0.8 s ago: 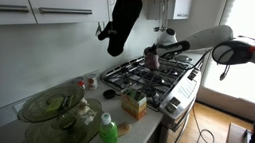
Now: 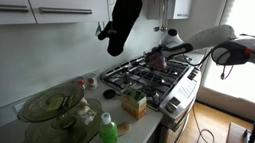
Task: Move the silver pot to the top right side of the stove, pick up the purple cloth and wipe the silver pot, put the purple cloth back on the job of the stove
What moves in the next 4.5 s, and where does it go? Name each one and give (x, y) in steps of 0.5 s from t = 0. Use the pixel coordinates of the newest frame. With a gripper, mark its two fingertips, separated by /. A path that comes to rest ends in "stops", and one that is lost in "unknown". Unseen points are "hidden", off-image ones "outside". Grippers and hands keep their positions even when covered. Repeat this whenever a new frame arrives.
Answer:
purple cloth: (156, 60) (155, 60) (154, 60) (155, 60) (157, 51) (150, 50) (149, 57) (150, 70) stops
gripper: (159, 51)/(158, 52) (153, 52)/(152, 52) (153, 53)/(152, 53) (158, 52)/(156, 52) (156, 44)/(155, 44) (149, 40)/(148, 40) (142, 49)/(141, 49) (149, 56)/(146, 56) (156, 45)/(149, 46) (164, 40)/(156, 41)

